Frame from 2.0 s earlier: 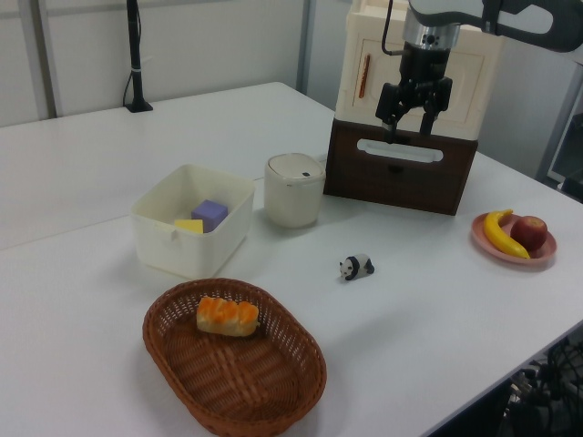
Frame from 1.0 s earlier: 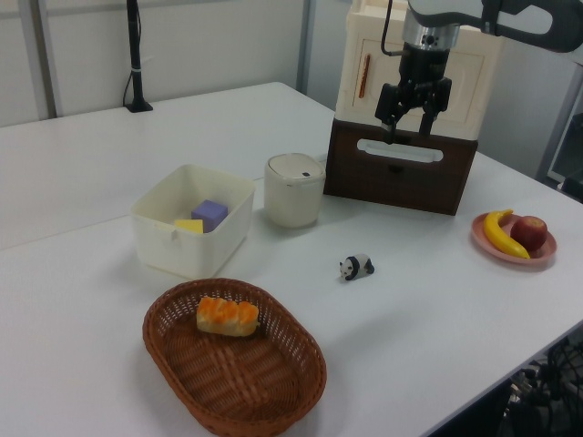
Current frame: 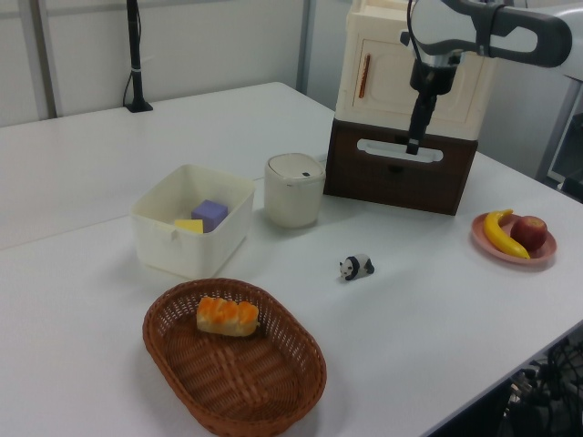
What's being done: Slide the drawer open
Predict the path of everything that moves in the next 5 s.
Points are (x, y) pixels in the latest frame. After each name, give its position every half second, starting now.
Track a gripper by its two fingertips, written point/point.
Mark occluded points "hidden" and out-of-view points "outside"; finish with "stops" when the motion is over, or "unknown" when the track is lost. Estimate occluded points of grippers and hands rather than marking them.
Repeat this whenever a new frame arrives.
gripper: (420, 133)/(411, 152) (419, 130)/(412, 154) (416, 128)/(407, 154) (412, 138)/(403, 163) (407, 138)/(397, 163) (409, 140)/(399, 166) (407, 143)/(398, 168) (405, 146)/(396, 171) stops

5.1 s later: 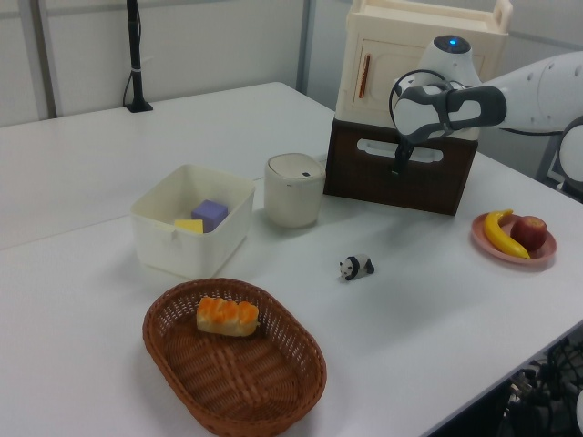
gripper: (404, 151)/(395, 174) (404, 154)/(395, 177) (404, 151)/(395, 171) (402, 153)/(396, 168) (402, 151)/(395, 165) (400, 154)/(396, 161) (399, 155)/(397, 160) (399, 156)/(397, 161) (398, 163)/(396, 168) stops

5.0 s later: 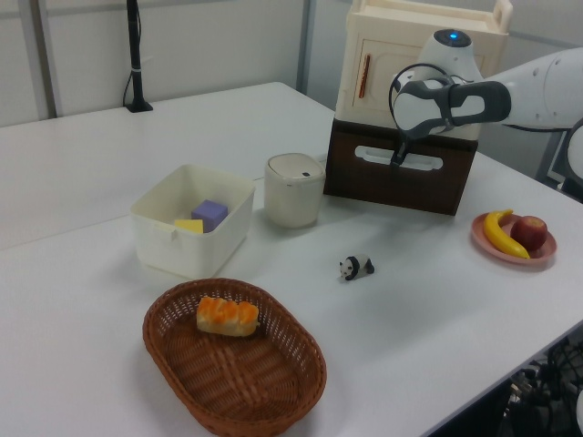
gripper: (397, 161)/(395, 166) (396, 162)/(395, 166) (396, 165)/(394, 169) (394, 173)/(393, 176) (393, 177)/(392, 180) (390, 174)/(388, 183) (388, 166)/(386, 174) (387, 150)/(381, 161) (371, 152)/(342, 169) (387, 148)/(351, 154) (398, 141)/(360, 145)

